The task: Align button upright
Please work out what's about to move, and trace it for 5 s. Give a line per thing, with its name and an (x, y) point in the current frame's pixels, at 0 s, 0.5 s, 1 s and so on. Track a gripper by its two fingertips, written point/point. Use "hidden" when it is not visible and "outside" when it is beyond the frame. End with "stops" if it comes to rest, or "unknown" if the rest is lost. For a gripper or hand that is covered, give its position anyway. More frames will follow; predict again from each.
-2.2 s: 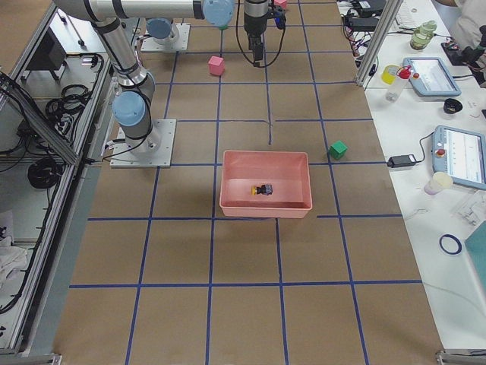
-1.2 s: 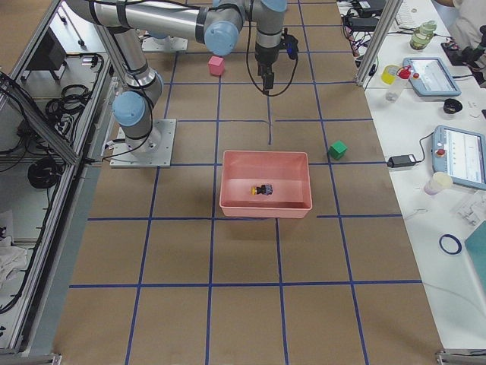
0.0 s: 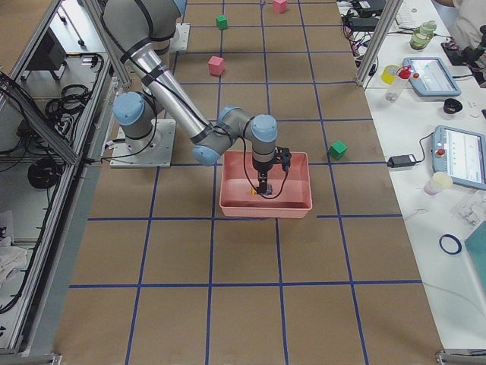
yellow-capped black push button: (262, 190) (262, 190) (266, 176) (272, 154) (279, 131) (276, 92) (268, 77) (260, 74) (259, 75) stops
robot's right gripper: (262, 173)/(263, 191) (261, 176)/(261, 195) (258, 185)/(257, 194) (262, 178)/(262, 186) (273, 145)/(274, 151) (272, 91)/(274, 96) (259, 67)/(261, 71) (256, 73)/(259, 77) (255, 76)/(258, 80) (261, 60)/(267, 71) (260, 47)/(267, 61)

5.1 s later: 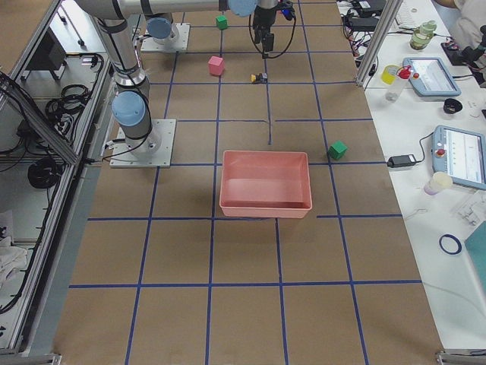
robot's left gripper: outside outside outside (263, 13)/(263, 22) (260, 33)/(260, 41) (256, 43)/(257, 53) (252, 53)/(256, 64) (254, 65)/(258, 76) (256, 71)/(259, 82) (256, 76)/(258, 85) (255, 79)/(256, 84)

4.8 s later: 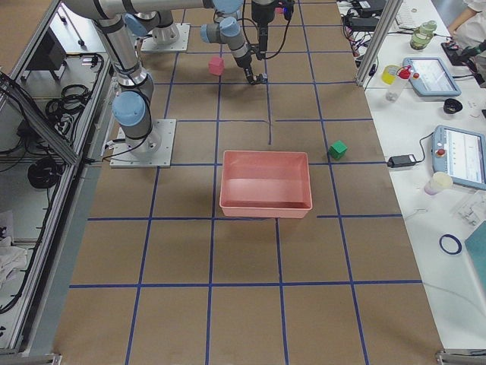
yellow-capped black push button: (259, 78) (260, 73) (261, 68) (258, 67) (254, 70) (252, 72) stops
robot's left gripper: (255, 78)/(256, 85) (257, 75)/(258, 80) (258, 68)/(261, 72) (255, 68)/(262, 70) (251, 72)/(258, 74) (250, 72)/(257, 73) (249, 72)/(256, 72) (246, 71)/(258, 72) (252, 61)/(269, 62) (262, 26)/(276, 29) outside

